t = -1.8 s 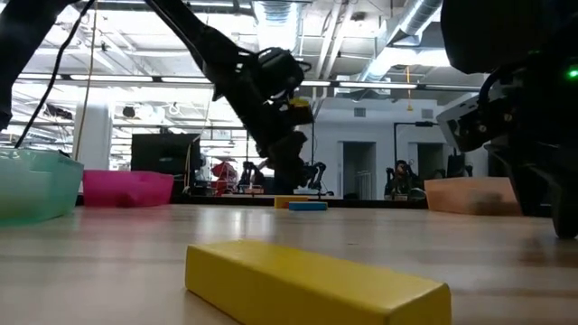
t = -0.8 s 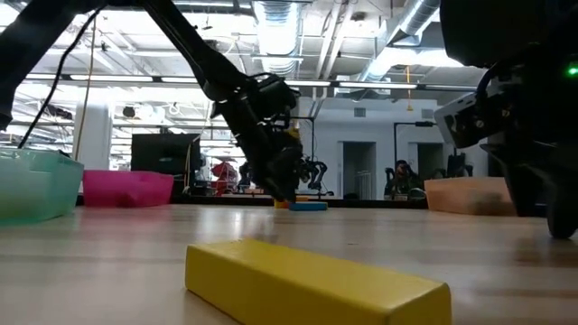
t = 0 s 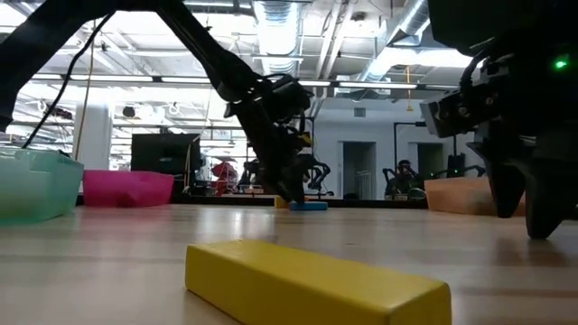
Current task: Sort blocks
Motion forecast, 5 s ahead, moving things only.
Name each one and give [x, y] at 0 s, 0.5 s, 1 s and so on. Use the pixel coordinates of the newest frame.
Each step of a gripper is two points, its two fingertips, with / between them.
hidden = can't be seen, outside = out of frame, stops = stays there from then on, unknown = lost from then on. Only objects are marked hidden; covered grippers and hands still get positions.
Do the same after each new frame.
blue block: [308, 206] [344, 209] [363, 211] [382, 212] [387, 212] [388, 212] [384, 212] [406, 165] [439, 131] [469, 135] [474, 152]
robot's left gripper: [288, 197]/[299, 200] [285, 208]/[287, 208] [270, 207]/[270, 207] [285, 154]/[283, 152] [255, 170]/[246, 168] [244, 181]/[231, 179] [257, 177]/[246, 175] [258, 168]/[240, 163] [268, 123]/[231, 108] [178, 170]/[100, 157] [159, 178]/[50, 166]
robot's right gripper: [533, 242]/[501, 218] [530, 242]/[499, 218] [510, 223]/[488, 197] [408, 192]/[413, 176] [375, 190]/[389, 183] [389, 225]/[405, 221] [397, 230]/[403, 227] [393, 164]/[397, 165] [443, 130]/[449, 130] [472, 138]/[479, 136] [477, 152]/[485, 150]

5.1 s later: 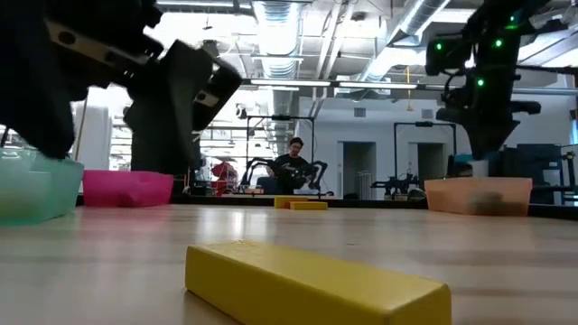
blue block: [473, 158] [474, 176] [478, 191] [483, 198] stops
yellow block: [316, 285] [316, 285] [321, 286] [328, 286] [329, 285] [332, 283] [268, 227] [192, 79] hidden hidden hidden
robot's left gripper: [168, 167]/[59, 151] [209, 112]/[102, 85] [191, 167]/[51, 150] [265, 195]/[137, 197] [309, 255]/[177, 292] [276, 282]/[231, 301] [238, 216]/[204, 226] [181, 84]/[159, 82] [101, 87]/[85, 86] [38, 105]/[19, 106] [10, 144]/outside
robot's right gripper: [478, 159]/[486, 157] [471, 176]/[481, 174] [463, 175]/[485, 173] [446, 151]/[467, 153] [424, 133]/[442, 140] [422, 127]/[438, 135] [427, 119]/[440, 131] [439, 114]/[448, 128] [413, 129]/[421, 141] [369, 133]/[383, 142] [347, 122]/[363, 131]

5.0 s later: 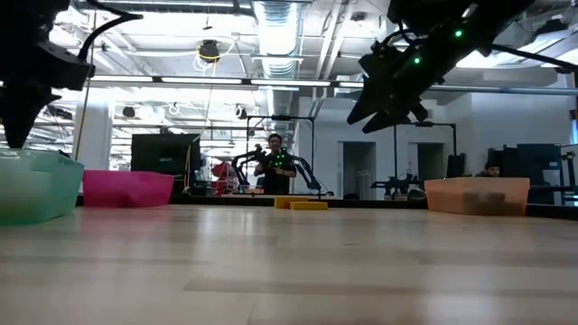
yellow block: [309, 206] [309, 206] [309, 206] [310, 206] [318, 207] [341, 209] stops
robot's left gripper: [10, 144]/outside [39, 128]/outside [71, 67]/outside [67, 77]/outside [70, 72]/outside [75, 70]/[4, 34] [74, 70]/[1, 34] [83, 63]/[12, 27] [92, 53]/[23, 15] [94, 45]/[21, 3] [96, 45]/[25, 4]
robot's right gripper: [347, 122]/[363, 131] [335, 160]/[351, 167] [313, 180]/[329, 183] [307, 198]/[323, 199] [325, 208]/[339, 210] [302, 161]/[314, 164] [305, 189]/[317, 191] [305, 188]/[318, 192] [304, 188]/[317, 192] [310, 207]/[323, 209] [296, 194]/[307, 194]

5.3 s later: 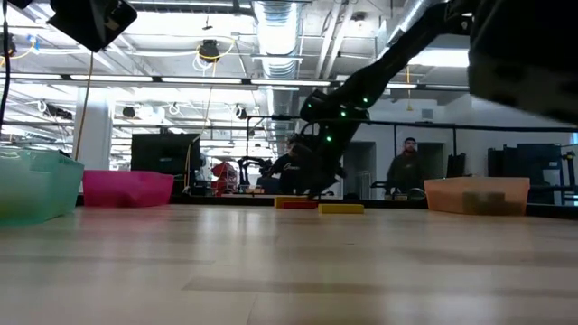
red block: [301, 205] [299, 205] [303, 207] [314, 208] [314, 208] [314, 208] [314, 208] [307, 203] [295, 192] [291, 186] [301, 187]
robot's left gripper: [97, 46]/[27, 5] [103, 46]/[37, 8] [103, 46]/[37, 7] [104, 45]/[39, 6] [102, 78]/[36, 50] [108, 70]/[37, 41] [109, 68]/[38, 37] [125, 67]/[62, 40] [142, 70]/[89, 47] [151, 79]/[105, 61] [149, 79]/[102, 60]
robot's right gripper: [293, 193]/[306, 197] [293, 196]/[305, 201] [308, 198]/[319, 203] [308, 187]/[311, 186] [308, 198]/[310, 195] [308, 206]/[311, 204] [311, 218]/[314, 215] [307, 212]/[309, 211] [292, 200]/[292, 199] [280, 183]/[281, 183] [293, 188]/[292, 188]

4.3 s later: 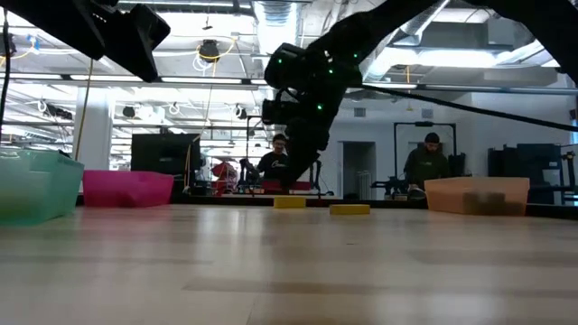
red block: [287, 185] [297, 186] [307, 188] [316, 190] [319, 190] [304, 179] [267, 101] [244, 45] [235, 38] [231, 46] [207, 85]
robot's left gripper: [150, 76]/[103, 57] [149, 79]/[102, 60] [149, 79]/[102, 60] [148, 79]/[102, 59] [148, 79]/[101, 60] [171, 78]/[133, 76] [194, 61]/[162, 73] [226, 20]/[204, 34] [225, 15]/[211, 24] [219, 18]/[211, 23] [201, 67]/[195, 73]
robot's right gripper: [282, 188]/[283, 188] [283, 184]/[283, 184] [304, 191]/[303, 192] [318, 194]/[315, 195] [320, 194]/[316, 195] [310, 186]/[305, 190] [251, 93]/[247, 104] [236, 24]/[232, 39] [233, 27]/[229, 42] [234, 27]/[229, 44] [275, 92]/[271, 110]

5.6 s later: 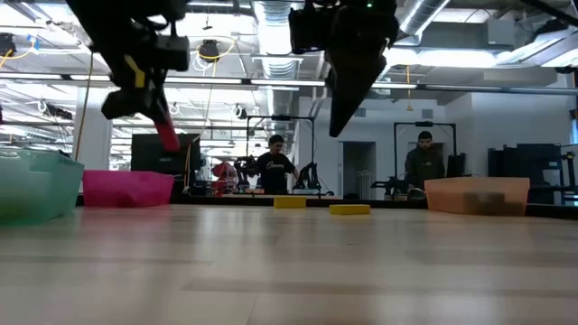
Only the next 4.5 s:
red block: [163, 127] [153, 143] [138, 161] [140, 170] [150, 176] hidden hidden hidden hidden hidden
robot's left gripper: [168, 116]/[166, 120] [157, 131]/[156, 135] [139, 145]/[139, 148] [141, 153]/[143, 159] [151, 124]/[156, 132] [172, 115]/[174, 110] [173, 117]/[162, 105] [153, 96]/[127, 73] [148, 87]/[119, 64] [155, 88]/[129, 67]
robot's right gripper: [336, 128]/[334, 134] [405, 177]/[392, 171] [470, 220]/[447, 199] [478, 233]/[461, 205] [411, 175]/[409, 157] [391, 175]/[381, 165] [355, 173]/[347, 170] [357, 214]/[347, 207] [351, 205]/[345, 202] [350, 202]/[341, 196]

